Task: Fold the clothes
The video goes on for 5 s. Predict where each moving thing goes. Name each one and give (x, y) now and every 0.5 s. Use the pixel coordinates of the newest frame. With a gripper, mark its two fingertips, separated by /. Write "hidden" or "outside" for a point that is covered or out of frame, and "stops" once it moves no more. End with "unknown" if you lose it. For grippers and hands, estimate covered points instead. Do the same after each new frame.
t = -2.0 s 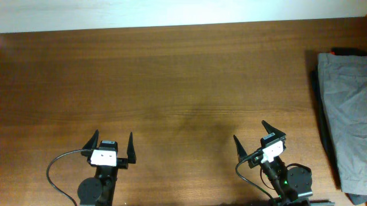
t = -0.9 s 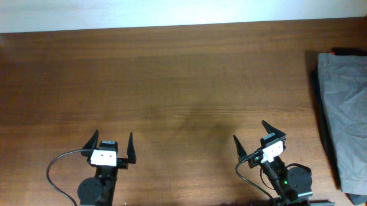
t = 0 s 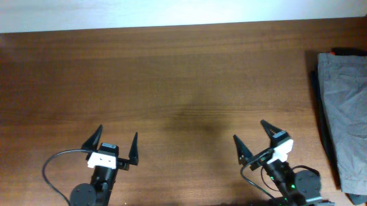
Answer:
robot's left gripper: (104, 125)/(136, 132) (89, 86)/(124, 91) (96, 61)/(130, 65) (103, 55)/(136, 60) (104, 54)/(136, 60) (106, 52)/(138, 58) (106, 51)/(138, 57) (107, 53)/(139, 59) stops
robot's right gripper: (234, 136)/(259, 122) (248, 98)/(279, 95) (264, 65)/(294, 72) (316, 54)/(337, 70) (311, 53)/(333, 66) (317, 68)/(329, 74) (344, 75)/(349, 78) (330, 70)/(339, 75) (311, 61)/(333, 69) (313, 70)/(334, 76) (322, 75)/(337, 80)

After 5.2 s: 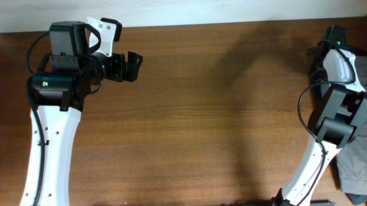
gray shorts: (351, 121) (351, 121) (352, 122) (353, 122) (352, 119) (325, 113) (261, 105) (227, 105) (225, 105) (222, 105) (189, 109)
robot's left gripper: (110, 53)/(141, 59) (110, 53)/(141, 59) (110, 53)/(141, 59) (111, 53)/(141, 58) (111, 52)/(141, 58) (107, 51)/(139, 57) (74, 51)/(116, 58) (67, 56)/(111, 63) (136, 64)/(144, 64) (165, 96)/(165, 96) (120, 116)/(120, 116)
robot's right gripper: (321, 76)/(339, 81) (325, 80)/(329, 81) (335, 84)/(335, 84) (347, 81)/(347, 81) (342, 69)/(342, 69) (289, 50)/(290, 50) (193, 74)/(193, 74) (158, 119)/(169, 110) (245, 74)/(257, 76) (258, 74)/(272, 76) (259, 83)/(263, 83)

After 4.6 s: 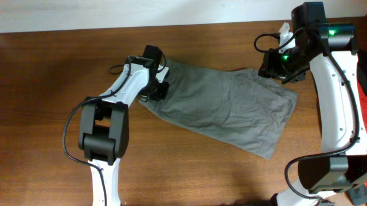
gray shorts: (221, 105) (181, 110) (183, 110) (184, 110) (194, 108) (202, 108) (204, 109) (204, 109) (203, 111) (201, 114) (179, 113)
robot's left gripper: (158, 99)/(158, 99) (121, 115)/(121, 115) (125, 111)/(125, 111) (123, 76)/(134, 76) (146, 81)/(146, 81) (135, 84)/(151, 87) (136, 99)/(141, 100) (124, 96)/(145, 93) (139, 95)/(152, 92) (151, 107)/(151, 107) (113, 100)/(114, 100)
robot's right gripper: (259, 74)/(273, 76) (245, 90)/(246, 90) (254, 112)/(254, 112) (251, 96)/(251, 96) (244, 103)/(244, 103) (257, 97)/(259, 98) (246, 109)/(250, 110) (229, 114)/(243, 116) (229, 119)/(243, 122) (232, 124)/(243, 127) (239, 104)/(253, 106)

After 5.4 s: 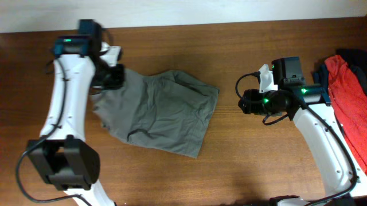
gray shorts: (157, 112) (187, 116) (187, 116) (189, 116) (192, 117) stops
robot's left gripper: (119, 87)/(120, 87) (175, 93)/(176, 93) (175, 96)/(176, 96) (180, 90)/(181, 90) (197, 94)/(199, 94) (195, 98)/(210, 101) (150, 83)/(175, 86) (176, 100)/(176, 100) (157, 103)/(159, 104) (131, 81)/(135, 81) (145, 110)/(147, 110)
robot's right gripper: (239, 104)/(253, 106) (239, 105)/(253, 106) (232, 94)/(234, 94) (227, 99)/(228, 100) (227, 100)/(228, 100) (227, 101)/(228, 101) (240, 98)/(245, 100) (222, 113)/(223, 113) (226, 123)/(228, 123) (233, 105)/(235, 105) (220, 90)/(223, 89)

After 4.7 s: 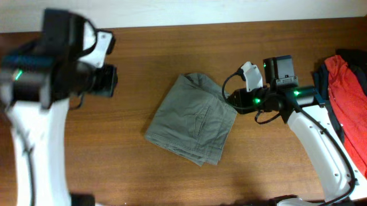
gray shorts: (193, 120) (193, 120) (194, 125) (189, 128) (189, 128) (189, 127) (186, 124) (183, 120) (168, 113) (101, 90) (88, 84)
robot's left gripper: (105, 79)/(119, 81) (163, 119)/(163, 119) (164, 130)/(164, 130) (150, 74)/(153, 74) (137, 90)/(143, 90) (133, 122)/(151, 116) (154, 148)/(171, 132) (174, 140)/(175, 139) (150, 100)/(152, 100) (78, 98)/(78, 97) (83, 124)/(94, 103)
robot's right gripper: (228, 100)/(233, 98) (216, 102)/(218, 102) (226, 126)/(226, 126) (215, 131)/(215, 131) (210, 115)/(214, 113) (214, 121)/(216, 121) (215, 122)/(216, 121) (215, 122)/(216, 122) (219, 104)/(220, 104) (224, 100)/(224, 99) (224, 101)/(225, 100)

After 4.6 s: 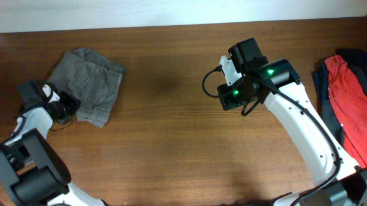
gray shorts: (88, 86) (88, 83) (88, 80) (88, 78) (86, 74) stops
robot's left gripper: (79, 104)/(80, 102) (86, 133)/(97, 111) (71, 98)/(71, 98) (99, 92)/(99, 92) (102, 87)/(107, 84) (58, 86)/(88, 83) (54, 93)/(91, 90) stops
robot's right gripper: (224, 100)/(224, 99) (224, 101)/(225, 100) (222, 95)/(223, 95) (222, 95)/(223, 95) (222, 94)/(224, 94) (247, 69)/(287, 61) (249, 75)/(289, 67) (257, 55)/(299, 50) (278, 109)/(314, 112) (257, 125)/(286, 125) (254, 124)/(283, 123)

